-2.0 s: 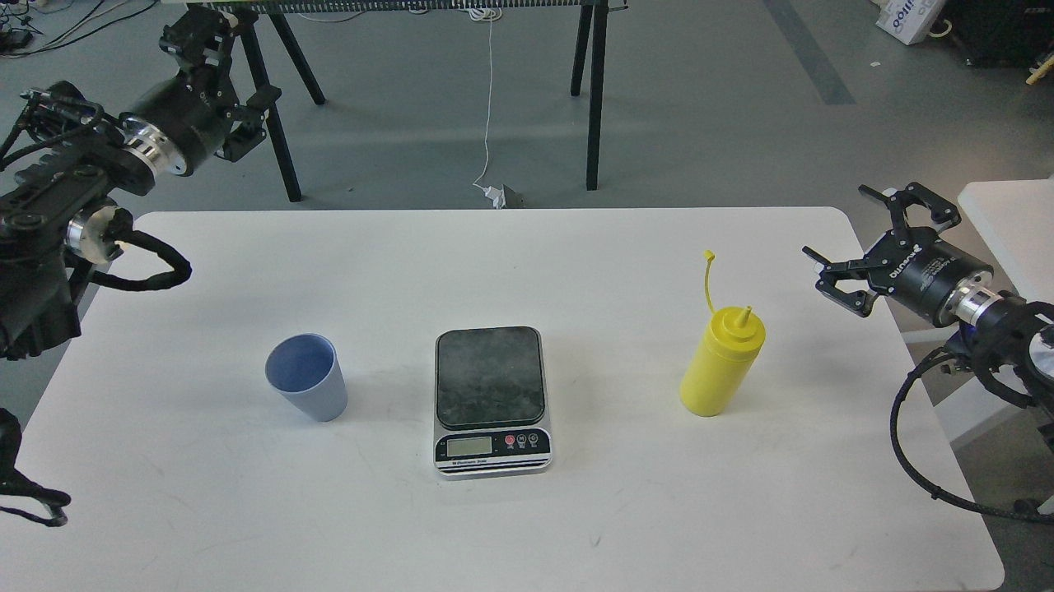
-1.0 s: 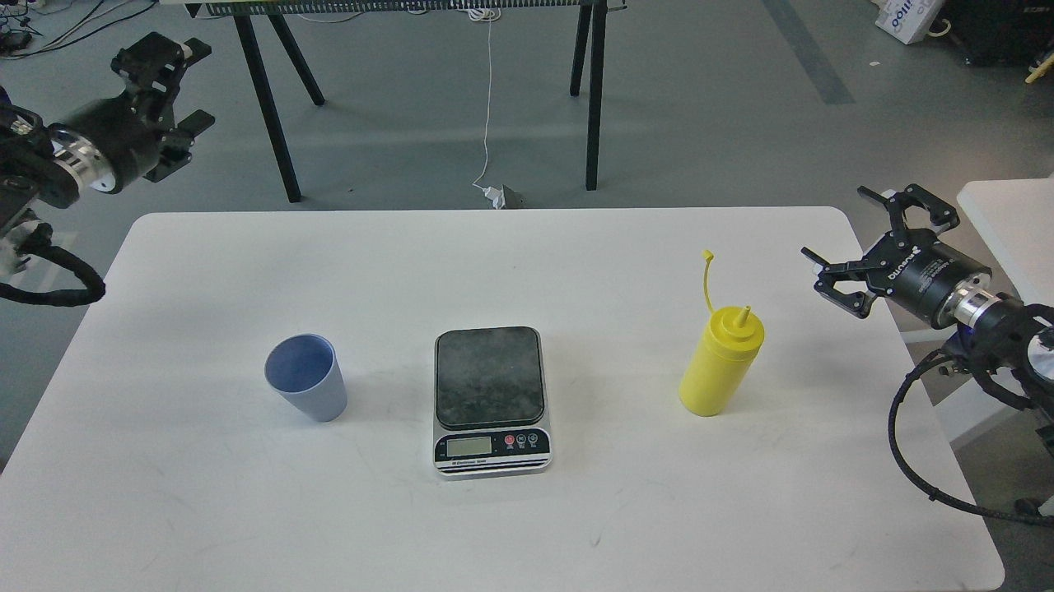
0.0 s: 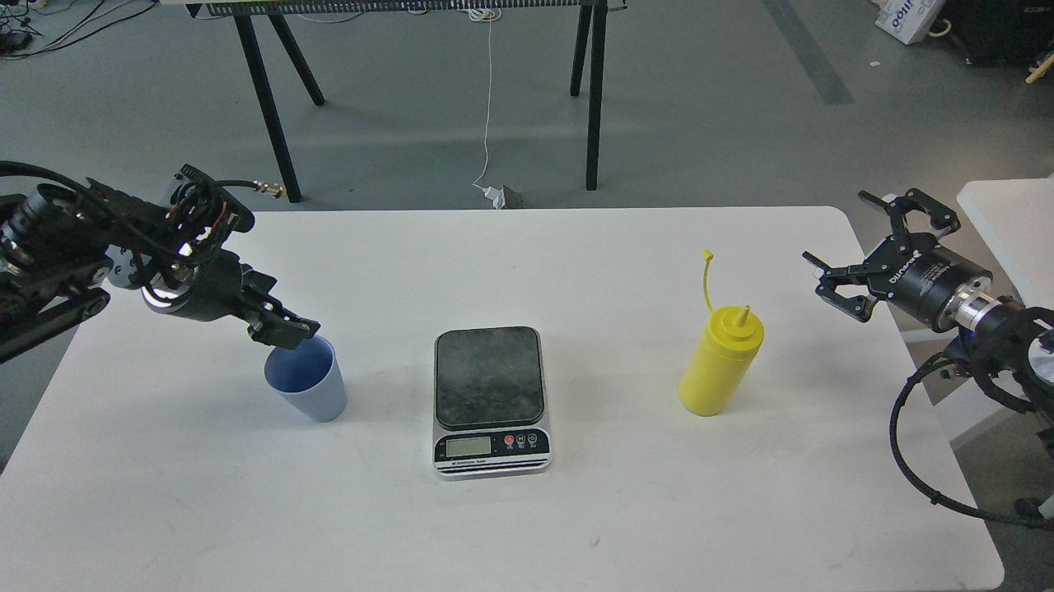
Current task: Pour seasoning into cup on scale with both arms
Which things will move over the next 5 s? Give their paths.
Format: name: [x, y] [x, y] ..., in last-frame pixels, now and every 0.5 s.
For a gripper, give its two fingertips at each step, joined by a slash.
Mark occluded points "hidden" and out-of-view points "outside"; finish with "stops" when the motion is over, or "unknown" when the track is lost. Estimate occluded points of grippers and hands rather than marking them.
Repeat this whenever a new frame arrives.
blue plastic cup: [308, 377] [308, 377] [315, 370] [374, 322] [432, 273] [481, 298] [483, 332] [486, 347] [492, 341] stops
robot's left gripper: [314, 332]/[275, 290] [309, 355]/[272, 318] [306, 368]/[281, 344] [298, 354]/[297, 354] [367, 248]/[366, 248] [479, 289]/[478, 289] [467, 324]/[465, 322] [476, 330]/[462, 316] [467, 292]/[425, 262] [367, 151]/[323, 169] [348, 175]/[310, 201]
robot's right gripper: [861, 193]/[809, 247] [862, 195]/[810, 249] [865, 201]/[813, 255] [866, 205]/[814, 258] [864, 208]/[813, 262] [867, 212]/[816, 265] [867, 213]/[815, 266] [870, 215]/[818, 268] [865, 216]/[814, 269] [941, 79]/[867, 134] [919, 313]/[861, 339]

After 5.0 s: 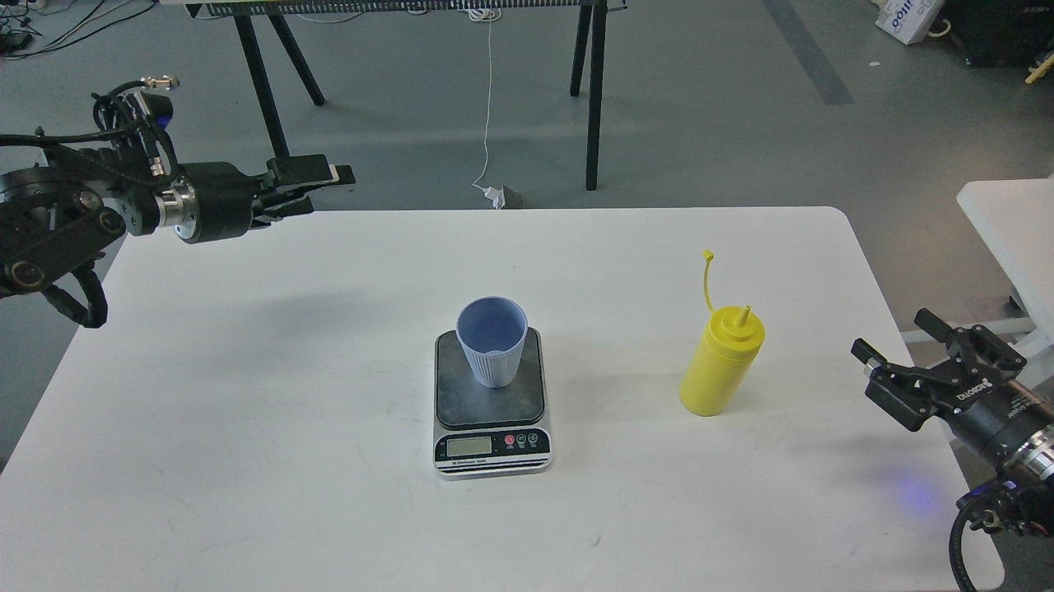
yellow squeeze bottle: [721, 360] [721, 360] [721, 360] [720, 359] [699, 299] [642, 182] [550, 187] [550, 200] [556, 205] [636, 164] [775, 125]
robot's left gripper: [347, 177]/[309, 203] [348, 183]/[310, 209] [347, 185]/[308, 211] [345, 194]/[307, 221] [345, 202]/[307, 228] [352, 192]/[316, 221] [349, 191]/[313, 219] stops
robot's right gripper: [914, 321]/[856, 346] [809, 368]/[759, 398] [766, 374]/[720, 408] [725, 359]/[682, 393] [687, 336]/[685, 338] [641, 162]/[641, 164] [547, 166]/[547, 167] [553, 172]/[554, 173] [558, 179]/[559, 180] [588, 56]/[588, 59] [758, 90]/[755, 92]

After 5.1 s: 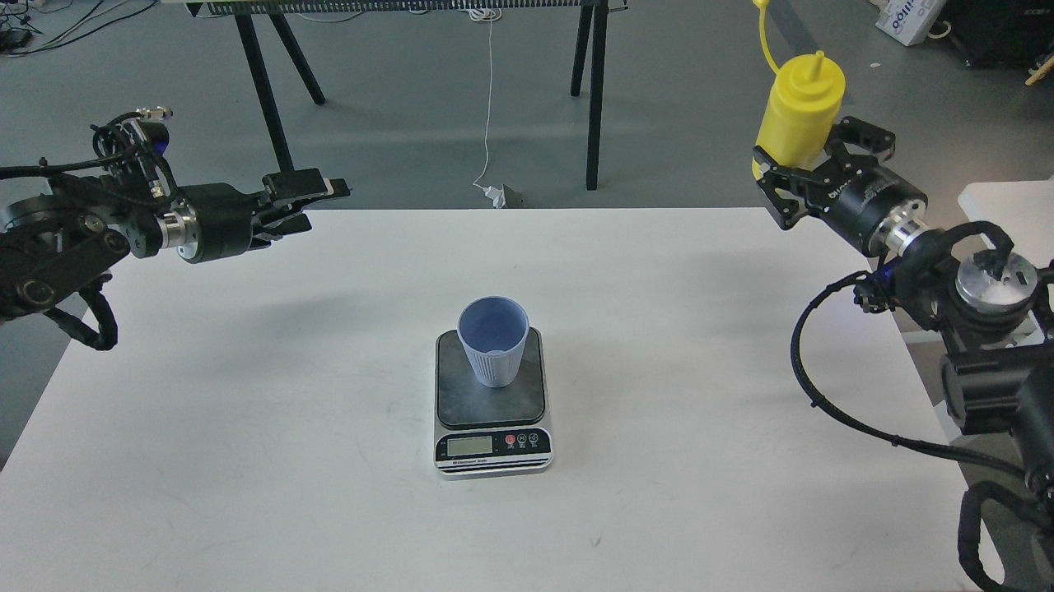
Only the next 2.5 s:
yellow squeeze bottle: [797, 118] [781, 233] [742, 317] [720, 372] [724, 373] [729, 375]
robot's right gripper: [778, 128]/[775, 130] [749, 316]/[745, 319] [708, 358]/[690, 373] [733, 362]/[692, 396] [792, 384]/[749, 423] [924, 238]/[865, 289]

